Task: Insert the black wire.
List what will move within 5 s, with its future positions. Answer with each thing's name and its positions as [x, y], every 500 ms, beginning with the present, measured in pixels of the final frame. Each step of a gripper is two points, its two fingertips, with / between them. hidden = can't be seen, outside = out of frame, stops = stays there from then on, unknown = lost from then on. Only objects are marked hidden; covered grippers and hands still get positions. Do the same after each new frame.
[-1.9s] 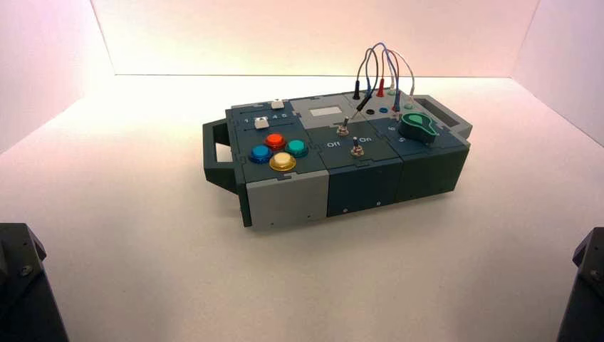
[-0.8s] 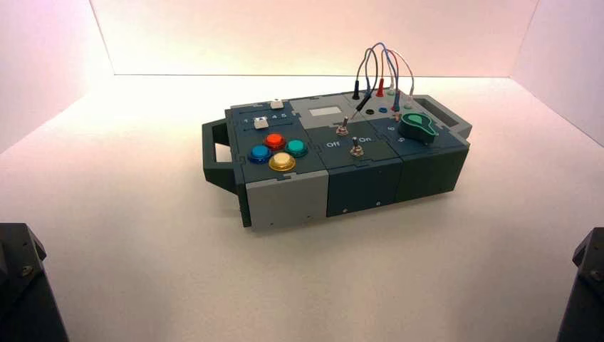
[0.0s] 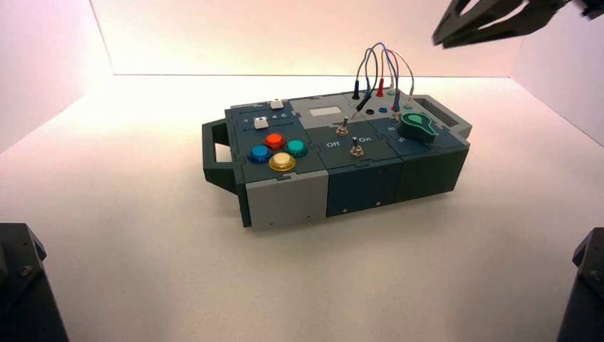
robot's right gripper: [446, 25]/[471, 39] [388, 42]/[450, 71] [364, 68]/[425, 91] [349, 86]/[407, 104] [340, 93]/[396, 108] [336, 93]/[391, 108] [333, 94]/[386, 108] [355, 102]/[365, 105] [356, 92]/[366, 95] [356, 82]/[366, 84] [359, 88]/[369, 89]

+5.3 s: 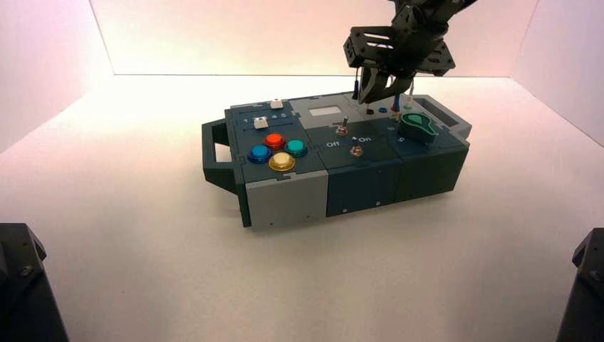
black wire plug: [368, 94] [371, 93] [373, 91] [376, 89] [376, 94] [374, 94] [371, 95] [369, 95] [367, 96] [363, 100] [351, 105]
control box with buttons and switches: [334, 154] [334, 154] [334, 154] [334, 154] [334, 154] [334, 154] [334, 154] [333, 154] [331, 156] [325, 160] [310, 167]
robot's right gripper: [363, 95]/[372, 96] [366, 91]/[375, 92] [370, 87]/[379, 87] [370, 89]/[380, 89] [369, 93]/[379, 93] [368, 94]/[377, 94] [365, 96]/[374, 96] [360, 98]/[370, 98] [359, 101]/[369, 101] [354, 105]/[364, 105] [340, 113]/[349, 113]

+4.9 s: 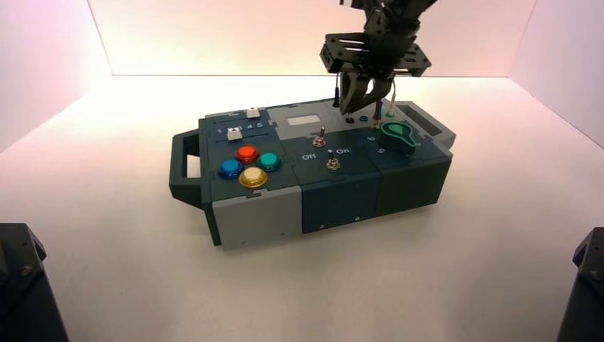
black wire plug: [351, 105] [349, 108] [331, 118] stops
control box with buttons and switches: [311, 167] [309, 168] [285, 180] stops
robot's right gripper: [341, 112]/[351, 112] [340, 117]/[350, 116] [322, 127]/[332, 126] [318, 125]/[334, 122] [298, 128]/[343, 121] [303, 128]/[346, 118] [307, 127]/[349, 115] [309, 122]/[349, 110] [317, 117]/[343, 109] [326, 113]/[334, 111] [327, 120]/[334, 117]

